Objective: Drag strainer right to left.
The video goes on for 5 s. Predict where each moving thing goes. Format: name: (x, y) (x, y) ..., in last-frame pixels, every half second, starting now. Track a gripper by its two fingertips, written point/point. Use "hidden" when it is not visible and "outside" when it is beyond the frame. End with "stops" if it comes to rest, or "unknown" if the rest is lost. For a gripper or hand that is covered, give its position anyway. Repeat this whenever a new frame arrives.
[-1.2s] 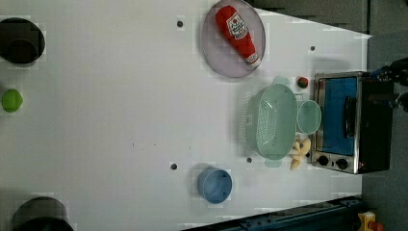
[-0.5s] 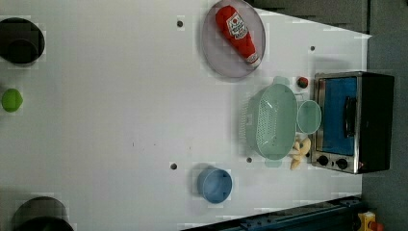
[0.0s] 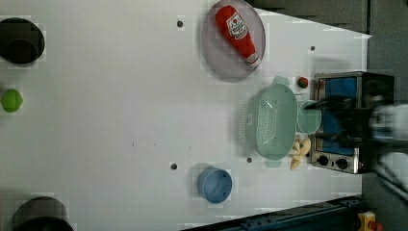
green oval strainer: (270, 122) (270, 122) (268, 121) (264, 122) (255, 119) (246, 120) (235, 124) (222, 128) (210, 133) (192, 134) (173, 134)
black robot gripper: (304, 108)/(315, 135) (266, 112)/(270, 138) (256, 109)/(256, 136) (244, 111)/(246, 137) (243, 109)/(245, 136) (235, 108)/(238, 136) (221, 112)/(224, 140) (207, 115)/(211, 145) (193, 119)/(197, 149) (172, 118)/(175, 150) (150, 116)/(152, 149)

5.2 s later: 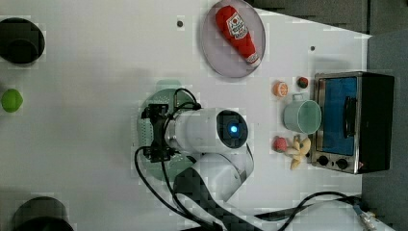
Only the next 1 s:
green oval strainer: (165, 134) (150, 131) (150, 131)
black robot gripper: (142, 115)/(143, 149) (122, 113)/(123, 150) (159, 124)/(167, 156)

